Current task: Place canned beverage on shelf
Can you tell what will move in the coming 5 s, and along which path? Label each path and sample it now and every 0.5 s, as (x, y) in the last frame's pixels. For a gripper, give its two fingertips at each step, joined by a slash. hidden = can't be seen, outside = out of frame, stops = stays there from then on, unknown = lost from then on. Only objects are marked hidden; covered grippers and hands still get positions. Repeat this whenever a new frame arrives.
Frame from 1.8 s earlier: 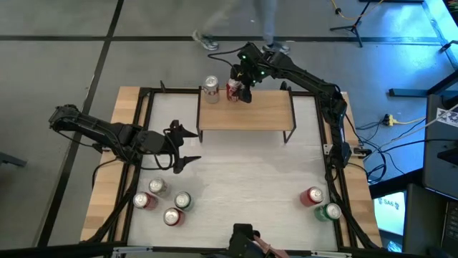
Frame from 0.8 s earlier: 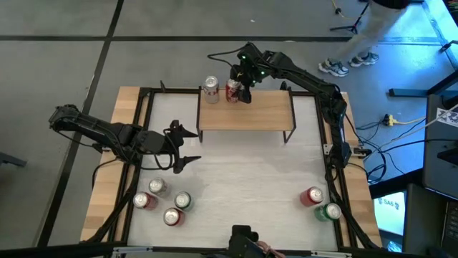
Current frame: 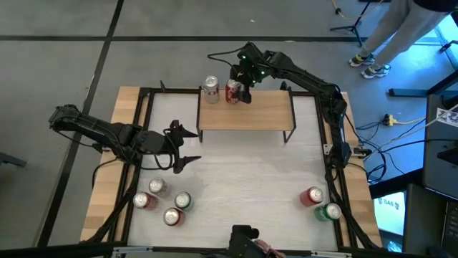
robot's left gripper: (199, 136)/(201, 156) (199, 136)/(201, 156) (199, 136)/(201, 156) (199, 136)/(202, 156) (210, 151)/(210, 170) (215, 158)/(216, 179) (195, 178)/(200, 196) (179, 186)/(185, 204) (179, 188)/(185, 206) stops
robot's right gripper: (232, 97)/(233, 81) (234, 94)/(236, 78) (249, 97)/(250, 80) (258, 121)/(255, 102) (269, 145)/(261, 124) (270, 156)/(263, 137) (264, 174)/(255, 157) (260, 180)/(251, 161) stops

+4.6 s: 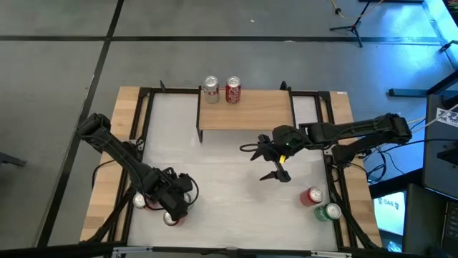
green soda can: (185, 201) hidden hidden hidden (211, 182) (225, 176) (235, 174) (243, 171) stops
robot's left gripper: (180, 187)/(186, 205) (183, 189)/(186, 208) (185, 189)/(188, 204) (195, 183)/(197, 196) (211, 172)/(212, 185) (224, 166)/(225, 180) (233, 163)/(235, 177) (240, 161)/(241, 176) stops
robot's right gripper: (259, 179)/(251, 161) (259, 179)/(251, 161) (259, 180)/(251, 161) (256, 175)/(250, 155) (255, 174)/(249, 155) (247, 178)/(241, 159) (240, 183)/(235, 165) (242, 185)/(235, 167) stops

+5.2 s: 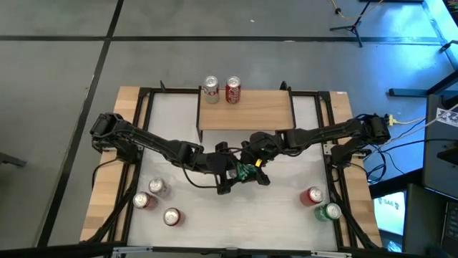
green soda can: (244, 171) (249, 156) (254, 141) (255, 108) (254, 93) (250, 92) (252, 88) stops
robot's left gripper: (240, 160)/(241, 177) (237, 160)/(238, 178) (216, 144)/(217, 163) (207, 138)/(207, 157) (216, 148)/(216, 166) (218, 146)/(218, 163) (218, 146)/(218, 163) (216, 142)/(219, 159) stops
robot's right gripper: (242, 184)/(237, 170) (246, 183)/(240, 169) (252, 156)/(247, 141) (250, 115)/(249, 100) (250, 99)/(249, 86) (247, 98)/(245, 86) (253, 91)/(251, 80) (254, 92)/(253, 80) (249, 95)/(248, 83) stops

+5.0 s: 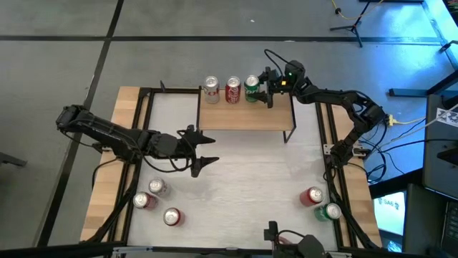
robot's left gripper: (216, 141)/(219, 157) (216, 141)/(219, 158) (216, 141)/(219, 158) (216, 141)/(219, 158) (216, 141)/(219, 158) (216, 141)/(219, 158) (216, 141)/(219, 157) (216, 141)/(219, 157) (220, 142)/(221, 158) (219, 145)/(221, 162) (205, 174)/(213, 189)
robot's right gripper: (248, 94)/(248, 82) (248, 94)/(248, 82) (249, 97)/(248, 84) (249, 98)/(248, 84) (251, 97)/(251, 83) (255, 95)/(255, 82) (256, 97)/(255, 84) (264, 92)/(263, 79) (276, 96)/(275, 82) (288, 110)/(285, 95) (282, 145)/(273, 127)

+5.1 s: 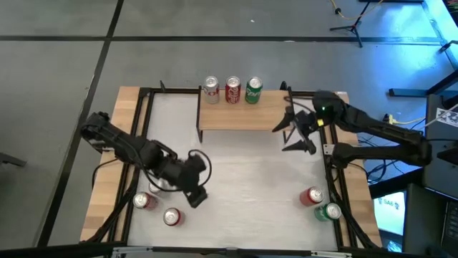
red soda can: (174, 217) (174, 217) hidden (174, 217) (174, 217) (176, 215) (186, 203) (204, 178) (223, 152) (220, 154) (217, 157)
robot's left gripper: (197, 184)/(206, 197) (173, 210)/(188, 221) (165, 217)/(180, 227) (164, 214)/(179, 223) (165, 213)/(180, 222) (167, 213)/(181, 222) (181, 206)/(191, 216) (210, 171)/(216, 183) (218, 146)/(220, 159) (214, 150)/(211, 163) (214, 149)/(208, 161)
robot's right gripper: (282, 150)/(272, 132) (281, 163)/(271, 144) (281, 163)/(270, 145) (274, 166)/(264, 148) (272, 167)/(262, 149) stops

